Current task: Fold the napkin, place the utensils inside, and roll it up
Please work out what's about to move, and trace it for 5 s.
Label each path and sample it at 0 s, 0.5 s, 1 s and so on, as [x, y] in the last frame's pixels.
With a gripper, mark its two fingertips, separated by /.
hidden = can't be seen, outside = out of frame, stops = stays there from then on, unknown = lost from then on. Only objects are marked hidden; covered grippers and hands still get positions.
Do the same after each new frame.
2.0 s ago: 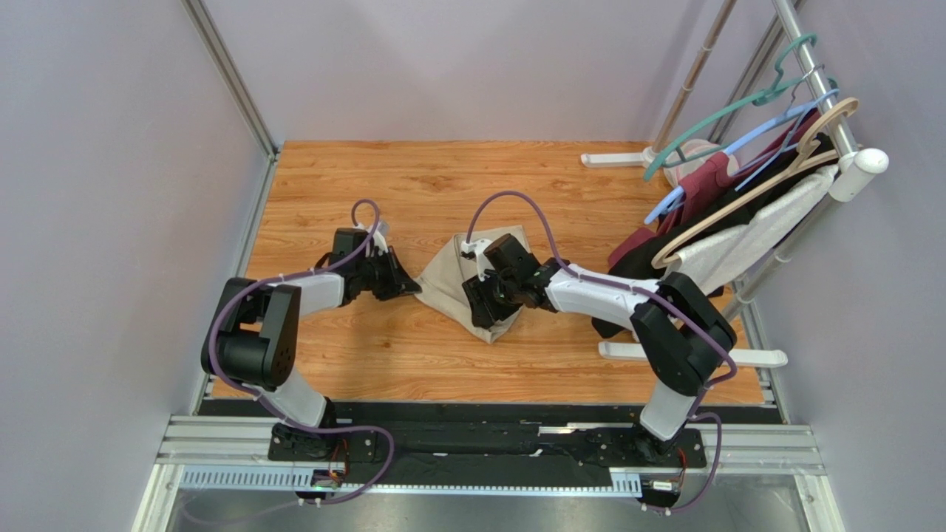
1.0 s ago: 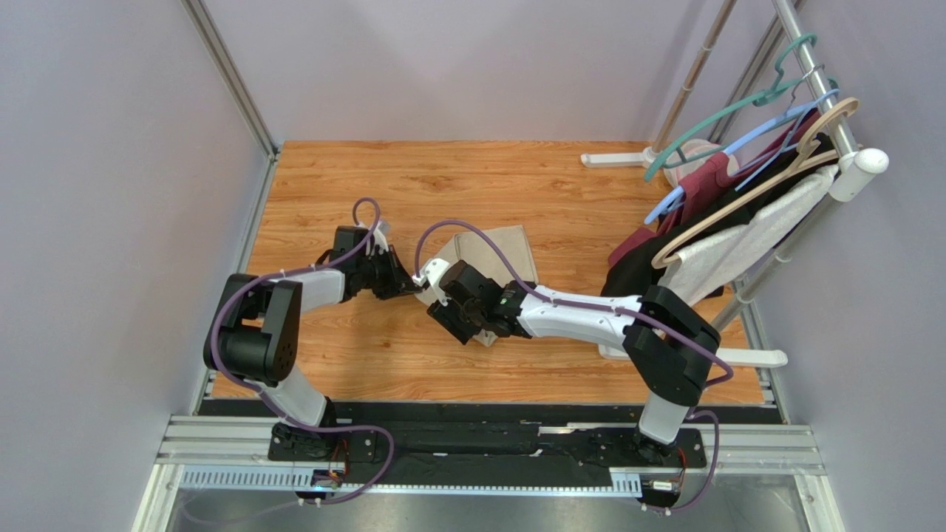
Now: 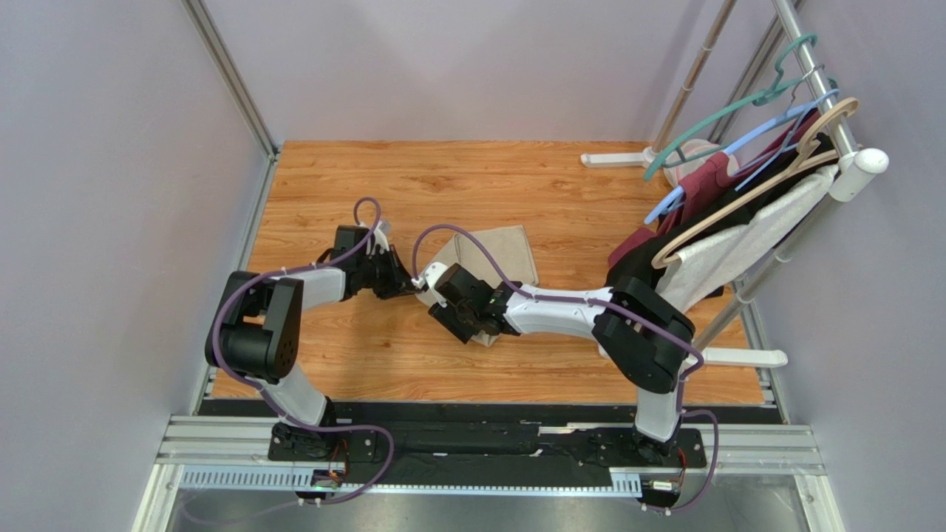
beige cloth napkin: [483, 281] [481, 280] [471, 286] [463, 290] [463, 291] [464, 292] [468, 292] stops
robot's left gripper: [420, 289]/[420, 289] [418, 286]/[427, 283] [403, 283]/[424, 276] [399, 292]/[418, 286] [400, 300]/[413, 295] [412, 298]/[412, 298] [412, 296]/[412, 296] [412, 297]/[412, 297] [412, 297]/[412, 297] [412, 297]/[412, 297] [401, 292]/[422, 284]
robot's right gripper: [458, 328]/[470, 313] [464, 318]/[465, 317] [454, 327]/[455, 326] [453, 330]/[454, 329] [453, 331]/[454, 330] [454, 332]/[457, 329] [452, 324]/[466, 310] [444, 333]/[456, 315] [448, 334]/[456, 322] stops

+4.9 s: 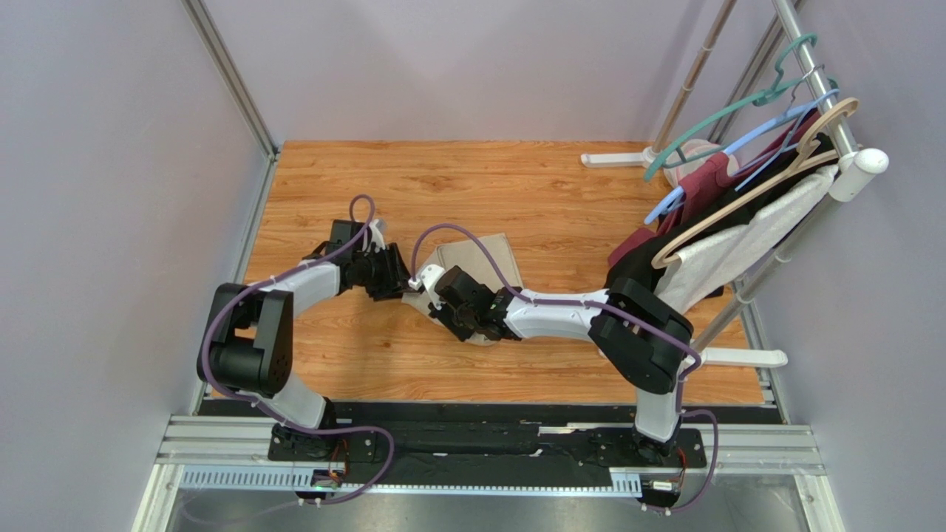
robot's left gripper: [406, 294]/[420, 288] [387, 292]/[412, 283] [391, 293]/[416, 285] [417, 275]/[434, 270] [421, 286]/[436, 281] [398, 279]/[414, 277] [405, 317]/[420, 313] [415, 308]/[429, 303] [421, 302]/[434, 297] [408, 285]/[429, 281] [414, 290]/[420, 290]

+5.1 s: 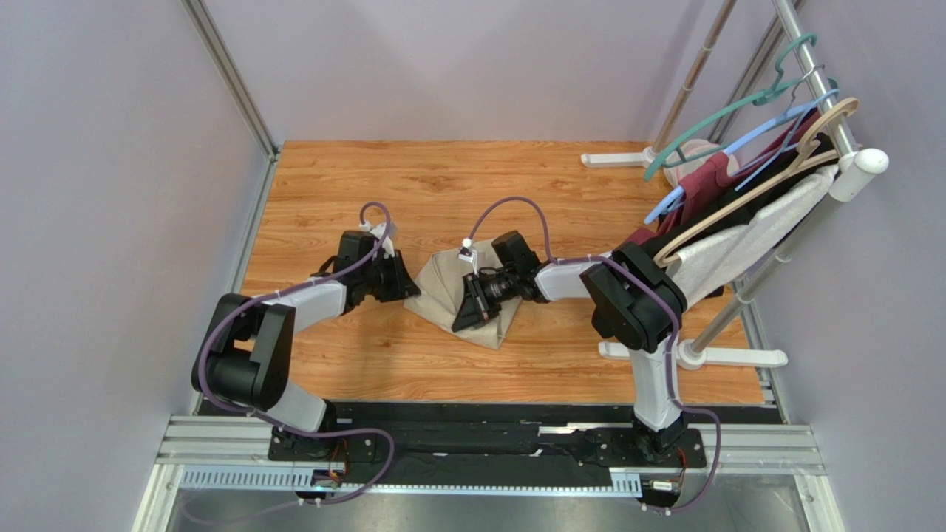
beige cloth napkin: [466, 293] [468, 287] [470, 284] [470, 284] [470, 284] [470, 282] [471, 281] [481, 279] [487, 278] stops
robot's left gripper: [416, 291]/[418, 291] [420, 292]/[420, 292] [422, 292]/[422, 292] [423, 292]/[423, 292] [423, 292]/[423, 292] [424, 287]/[424, 287] [410, 280]/[429, 277] [404, 259]/[427, 255] [453, 264]/[472, 259] [461, 270]/[478, 265] [461, 272]/[478, 269]
robot's right gripper: [456, 327]/[456, 327] [461, 320]/[471, 316] [480, 301]/[497, 291] [481, 329]/[498, 312] [486, 333]/[502, 317] [486, 337]/[491, 333] [480, 332]/[484, 329] [483, 328]/[485, 327] [484, 327]/[486, 327] [484, 326]/[489, 326] [498, 316]/[516, 313]

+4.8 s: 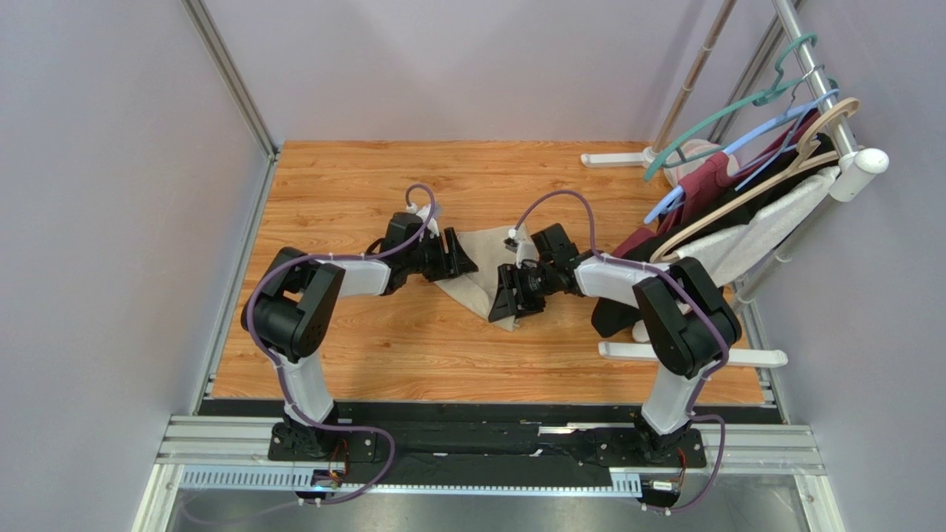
beige cloth napkin: [489, 273] [491, 272] [492, 272] [492, 272] [490, 272] [474, 278] stops
robot's left gripper: [461, 272]/[477, 268] [461, 272]/[478, 269] [462, 272]/[478, 269] [462, 273]/[478, 269] [461, 271]/[479, 267] [413, 260]/[435, 253] [403, 292]/[426, 283] [402, 288]/[425, 277] [412, 280]/[422, 275] [419, 279]/[419, 279] [420, 280]/[420, 280]
robot's right gripper: [491, 318]/[505, 317] [490, 317]/[510, 305] [481, 319]/[494, 305] [485, 318]/[494, 308] [486, 314]/[487, 312] [471, 318]/[473, 317] [465, 322]/[466, 321] [465, 322]/[466, 321] [465, 322]/[466, 321] [466, 331]/[478, 321] [450, 328]/[465, 310]

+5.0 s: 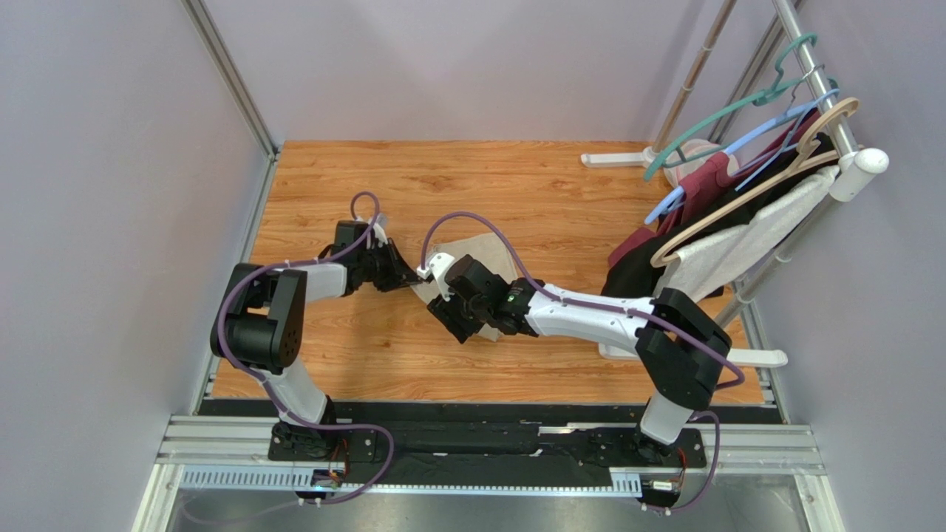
beige cloth napkin: [471, 284] [471, 284] [467, 287] [460, 293] [457, 299] stops
robot's left gripper: [420, 280]/[420, 280] [420, 280]/[420, 280] [411, 281]/[424, 276] [391, 288]/[413, 281] [390, 296]/[412, 290] [393, 294]/[411, 289] [403, 288]/[403, 288] stops
robot's right gripper: [450, 327]/[465, 309] [456, 327]/[467, 312] [459, 319]/[461, 316] [448, 335]/[450, 333] [446, 336]/[448, 336] [447, 336]/[448, 335] [447, 335]/[451, 334] [454, 317]/[471, 307] [427, 336]/[442, 314] [434, 337]/[444, 320] [438, 326]/[441, 322]

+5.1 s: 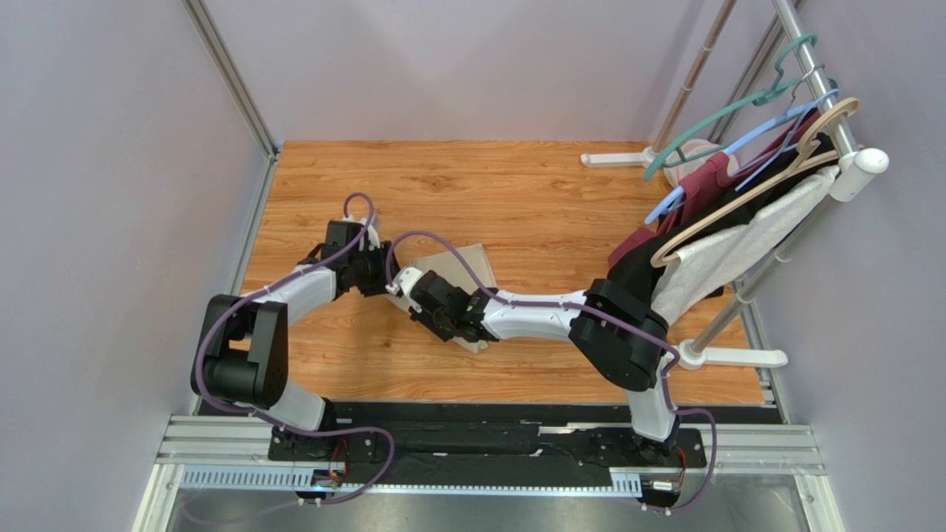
robot's left gripper: [393, 288]/[409, 284] [372, 280]/[401, 273] [382, 283]/[408, 278] [392, 287]/[413, 283] [410, 286]/[410, 286] [410, 282]/[410, 282] [410, 283]/[410, 283] [410, 284]/[410, 284] [410, 285]/[410, 285] [384, 273]/[409, 267] [381, 292]/[406, 287]
robot's right gripper: [438, 324]/[440, 321] [438, 329]/[441, 328] [441, 326]/[443, 326] [444, 323]/[445, 323] [443, 323]/[449, 323] [455, 296]/[472, 287] [433, 325]/[448, 304] [444, 326]/[456, 307] [447, 321]/[452, 313] [446, 319]/[449, 315] [442, 321]/[445, 319]

